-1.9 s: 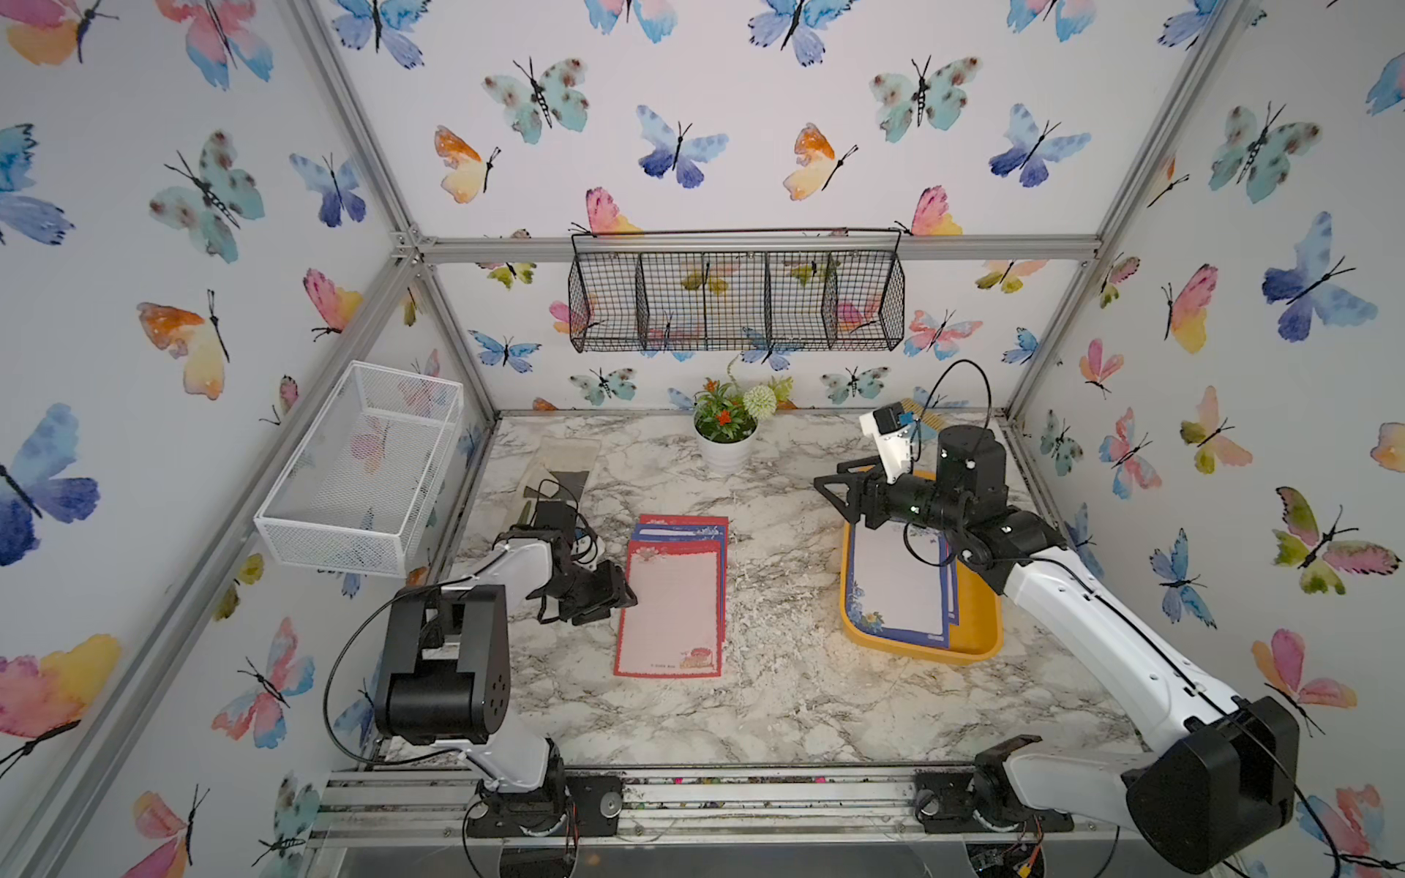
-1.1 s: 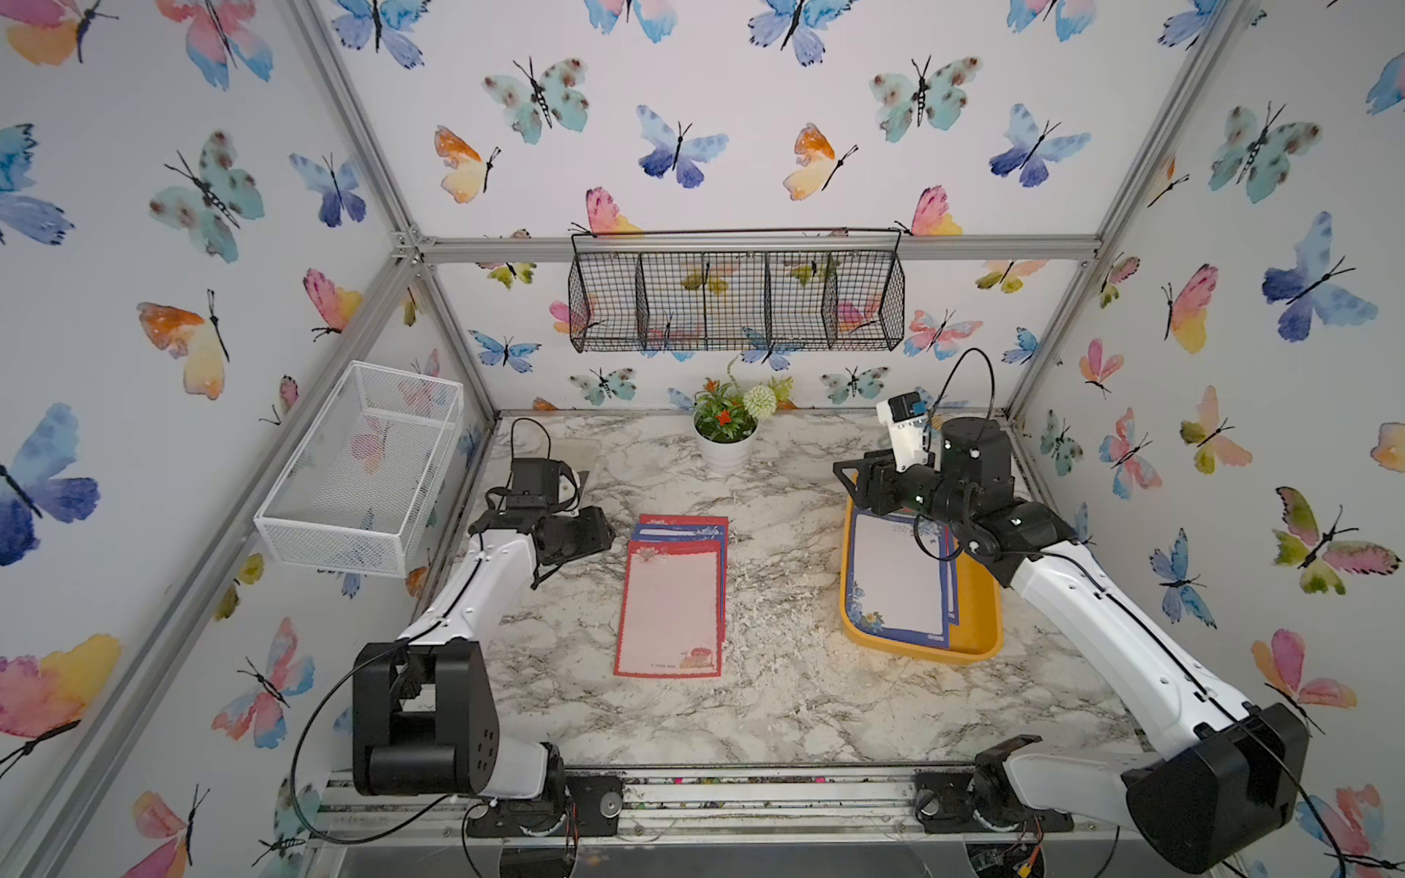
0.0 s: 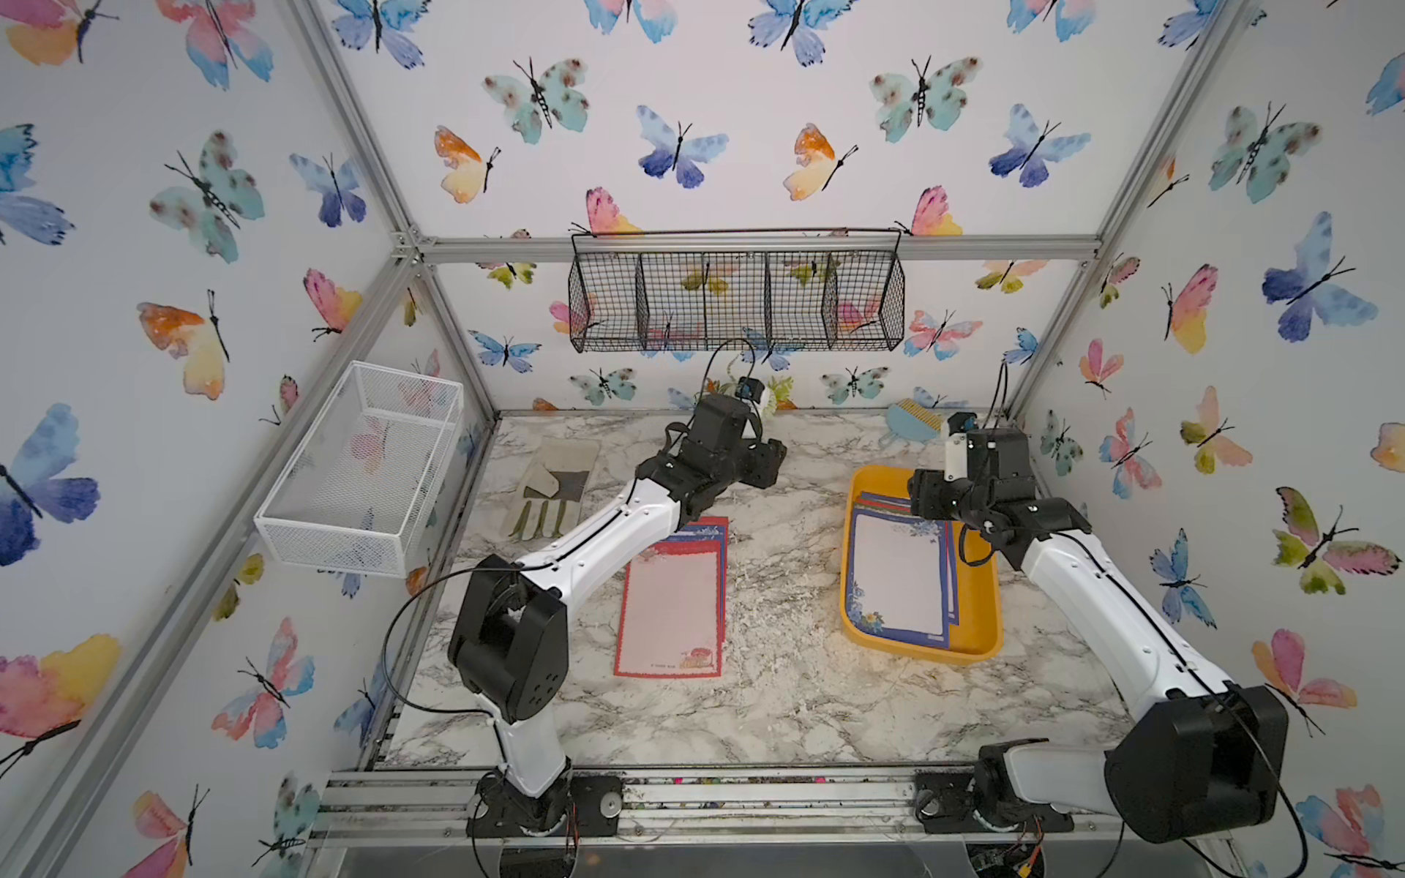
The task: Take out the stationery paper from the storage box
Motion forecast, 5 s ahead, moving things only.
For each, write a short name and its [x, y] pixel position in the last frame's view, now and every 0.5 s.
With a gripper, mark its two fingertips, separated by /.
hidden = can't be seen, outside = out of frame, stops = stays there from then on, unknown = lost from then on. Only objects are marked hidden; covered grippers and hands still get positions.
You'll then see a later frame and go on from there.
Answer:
robot's left gripper: [753, 442]/[783, 450] [800, 503]/[827, 511] [818, 535]/[842, 545] [817, 554]/[840, 561] [817, 561]/[839, 567] [821, 565]/[842, 570] [823, 575]/[842, 578] [826, 574]/[846, 577] [840, 553]/[860, 556] [839, 567]/[854, 568] [840, 567]/[855, 569]
robot's right gripper: [911, 483]/[947, 486] [935, 516]/[969, 525] [928, 541]/[954, 549] [925, 555]/[946, 563] [923, 564]/[945, 573] [922, 566]/[941, 574] [920, 566]/[932, 571] [917, 563]/[926, 567] [917, 563]/[926, 567] [915, 560]/[924, 563] [902, 547]/[908, 550]

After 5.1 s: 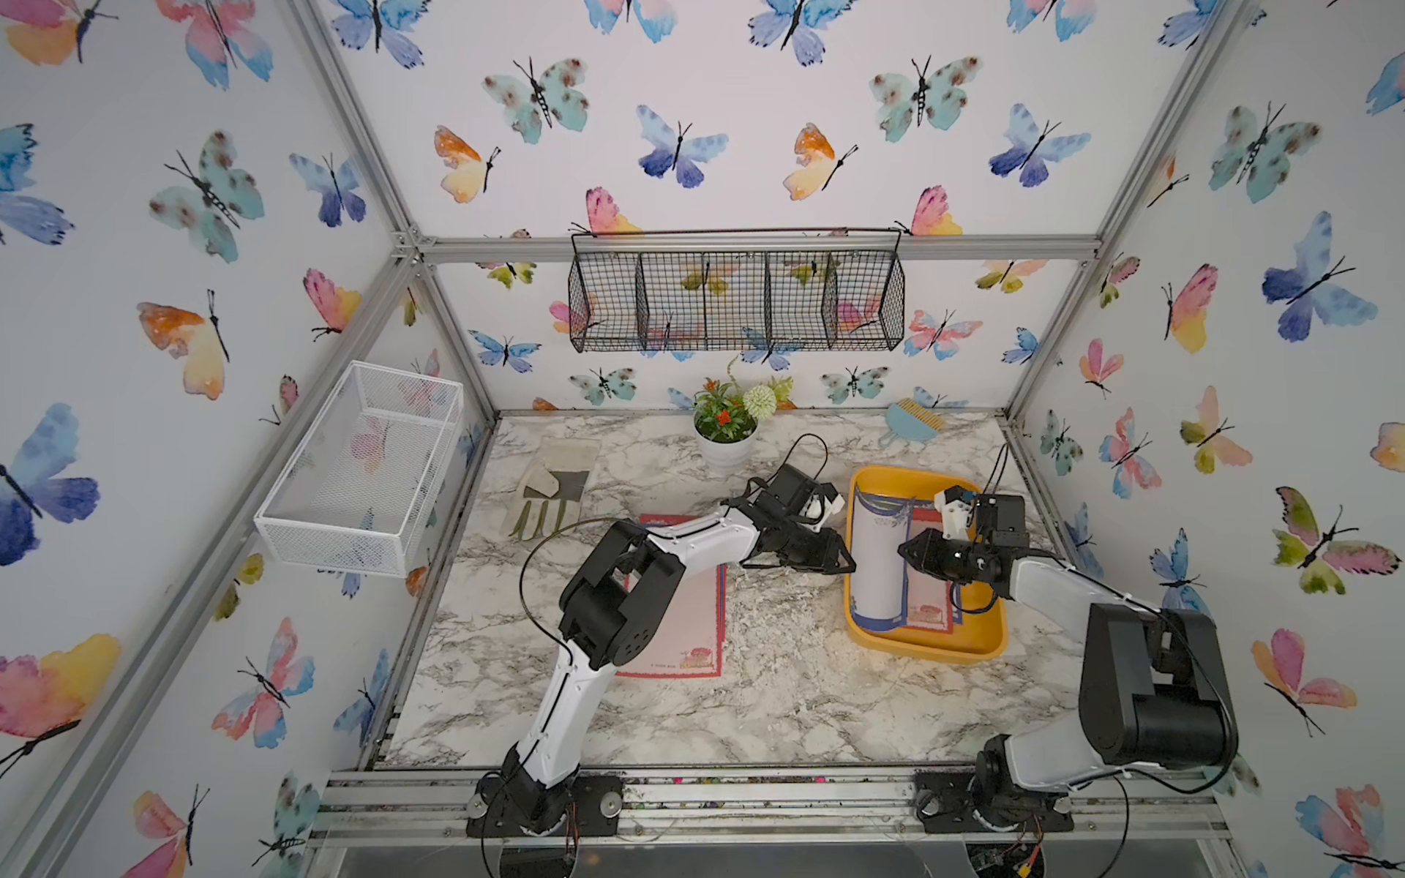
blue-bordered stationery paper: [878, 564] [882, 560] [891, 549] [889, 551] [900, 529] [935, 481] [924, 417] [865, 383] [806, 375] [779, 398] [768, 417]
robot's left gripper: [840, 567]/[855, 569] [841, 568]/[855, 569] [841, 569]/[855, 570] [841, 571]/[856, 572] [829, 554]/[853, 556] [783, 475]/[810, 480] [701, 400]/[731, 406] [672, 388]/[698, 402] [694, 399]/[705, 414] [714, 410]/[720, 428] [729, 429]/[729, 431]
robot's right gripper: [896, 548]/[902, 550] [884, 549]/[895, 555] [897, 535]/[911, 541] [907, 543]/[910, 544] [923, 519]/[924, 519] [947, 475]/[947, 475] [941, 419]/[942, 419] [876, 373]/[876, 373] [841, 388]/[841, 388] [821, 404]/[821, 403] [812, 422]/[812, 421]

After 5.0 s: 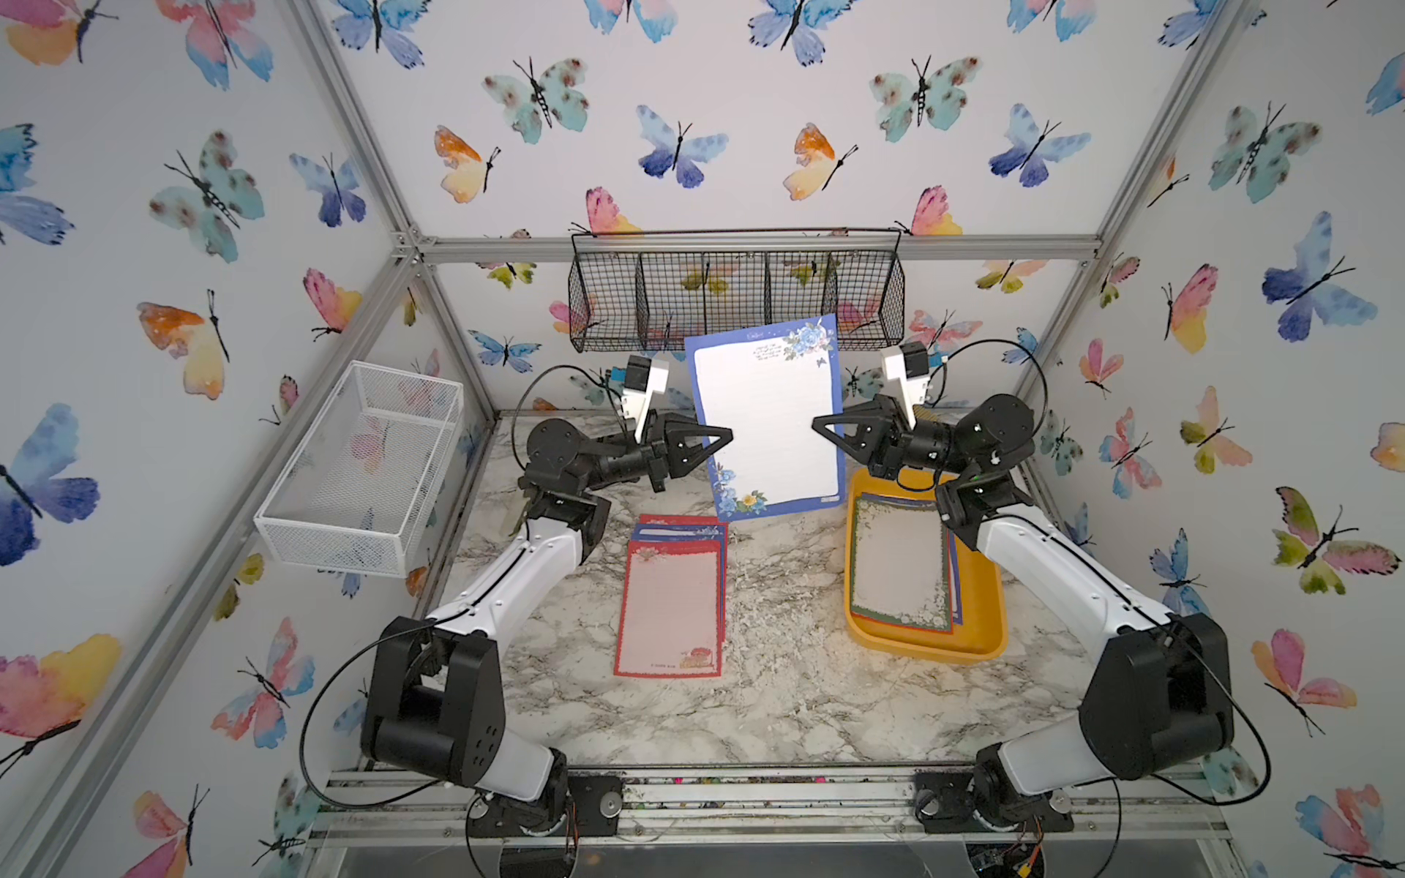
blue-bordered stationery paper: [768, 417] [766, 417] [742, 472] [720, 547] [688, 592] [675, 608] [672, 605] [672, 608] stops
robot's left gripper: [729, 429]/[729, 431] [729, 428]/[729, 429] [715, 467]/[715, 467] [700, 541]/[700, 541] [676, 580]/[676, 580] [649, 597]/[649, 597] [642, 596]/[642, 596] [642, 600]/[643, 599] [642, 609]/[646, 607] [628, 607]/[643, 601] [596, 578]/[614, 571]
robot's right gripper: [812, 422]/[812, 421] [811, 422]/[813, 412] [826, 425]/[842, 406] [824, 444]/[842, 425] [819, 466]/[832, 446] [817, 470]/[829, 449] [811, 476]/[822, 455] [807, 482]/[819, 460] [805, 484]/[816, 462] [806, 481]/[820, 460] [818, 475]/[839, 458]

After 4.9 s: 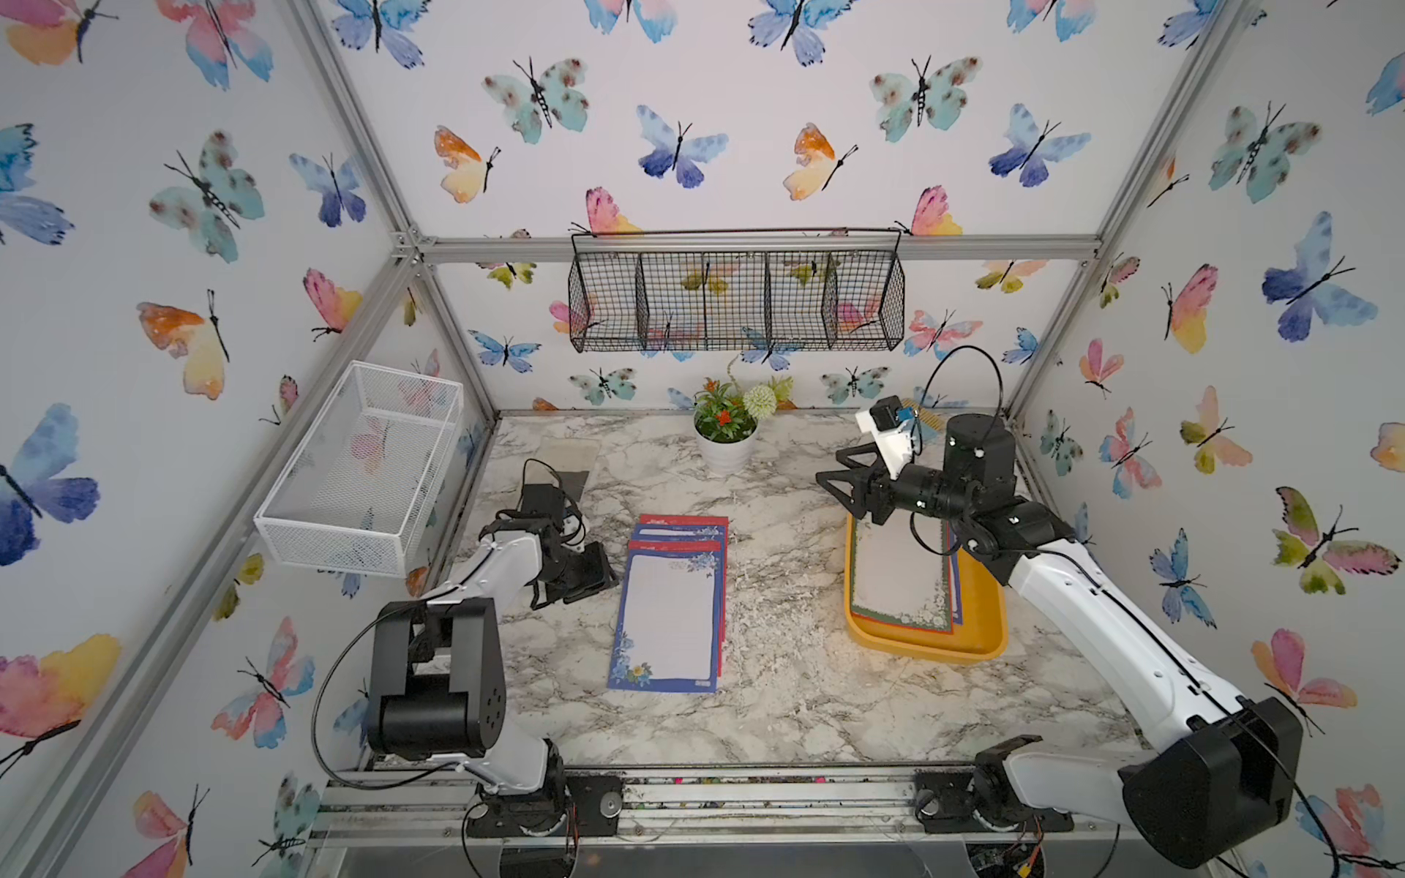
robot's left gripper: [601, 589]/[619, 582] [605, 516]/[626, 511] [728, 462]/[751, 467] [815, 487]/[838, 497] [836, 537]/[856, 546] [836, 560]/[856, 566] [832, 562]/[851, 566] [834, 567]/[849, 570] [843, 576]/[853, 577] stops
robot's right gripper: [816, 475]/[834, 456] [830, 503]/[854, 494] [860, 516]/[889, 512] [902, 522]/[929, 523] [929, 548]/[954, 553] [932, 558]/[955, 565] [923, 564]/[945, 572] [924, 565]/[945, 573] [920, 567]/[938, 575] [915, 569]/[930, 576] [906, 556]/[914, 562]

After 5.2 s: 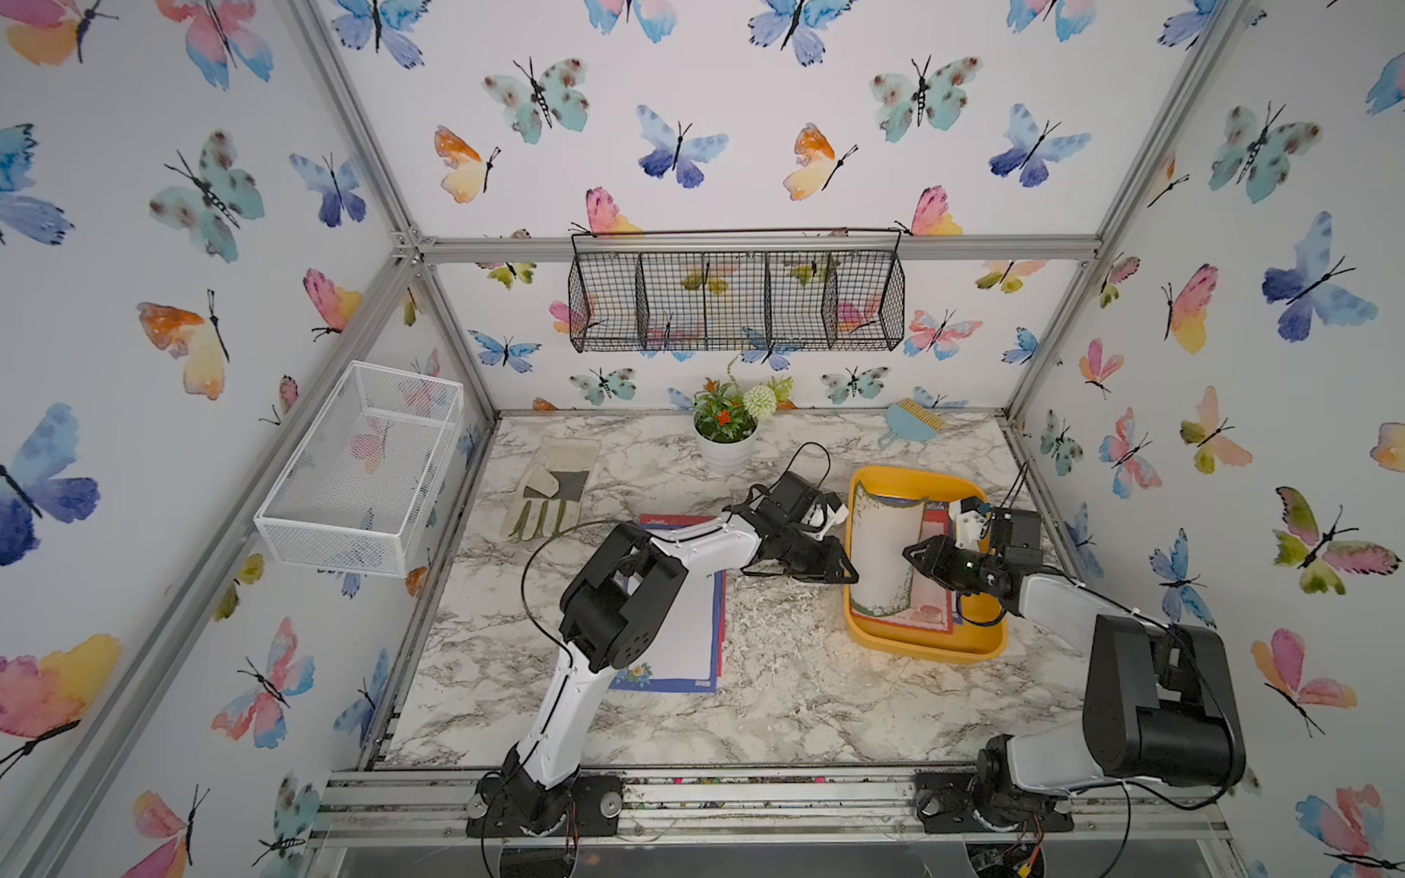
green-bordered stationery paper: [885, 553] [887, 555] [902, 532] [919, 504] [922, 464] [883, 415] [826, 393] [802, 394] [799, 394] [793, 402] [786, 422]
robot's left gripper: [847, 579]/[856, 579] [848, 579]/[857, 580] [836, 580]/[859, 580] [796, 529]/[820, 528] [773, 466]/[796, 472] [758, 424]/[770, 438] [749, 418]/[756, 432] [736, 407]/[740, 421] [712, 402]/[717, 411] [736, 415]/[739, 423] [748, 425]/[748, 426]
robot's right gripper: [903, 551]/[912, 557] [900, 561]/[907, 567] [910, 564]/[911, 564] [939, 532]/[940, 532] [953, 475]/[953, 475] [937, 433]/[937, 432] [853, 422]/[853, 422] [850, 421]/[850, 420] [850, 419]/[850, 419] [845, 424]/[845, 424] [835, 446]/[835, 445]

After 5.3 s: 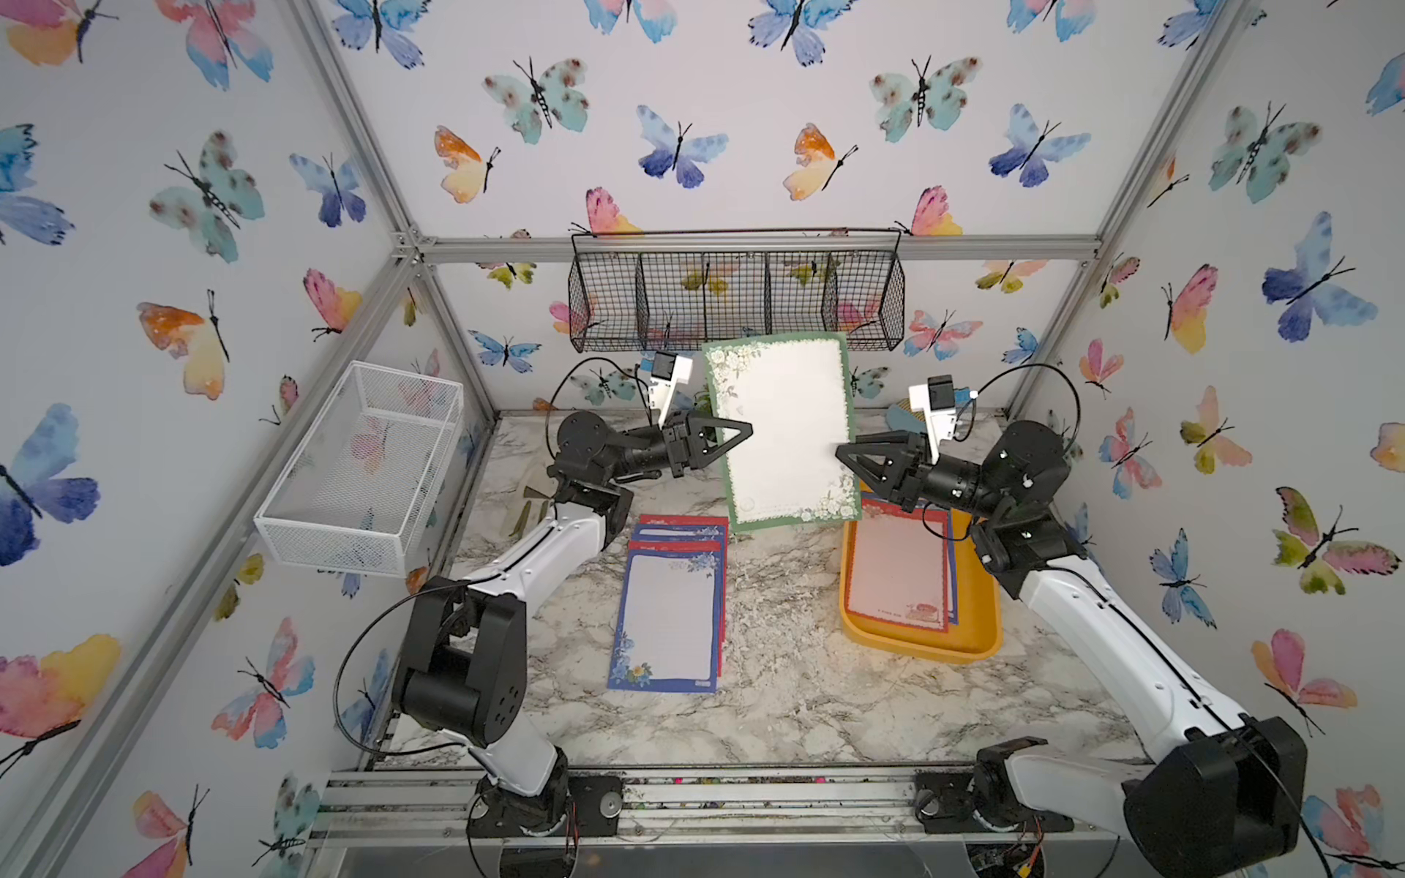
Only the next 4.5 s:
green-bordered stationery paper: [782, 432] [743, 499] [705, 566] [673, 620] [668, 627] stops
robot's left gripper: [748, 425]/[748, 425] [699, 448]/[699, 448] [668, 566]/[668, 566] [653, 599]/[654, 599] [646, 608]/[647, 607] [630, 608]/[645, 601] [606, 602]/[627, 592] [586, 551]/[608, 543] [655, 448]/[679, 449] [803, 472]/[825, 480]
robot's right gripper: [837, 449]/[840, 442] [843, 460]/[858, 446] [839, 480]/[854, 468] [838, 494]/[854, 482] [839, 500]/[856, 488] [840, 502]/[859, 491] [845, 506]/[868, 498] [853, 500]/[881, 495] [887, 494]/[914, 493] [921, 506]/[938, 507]

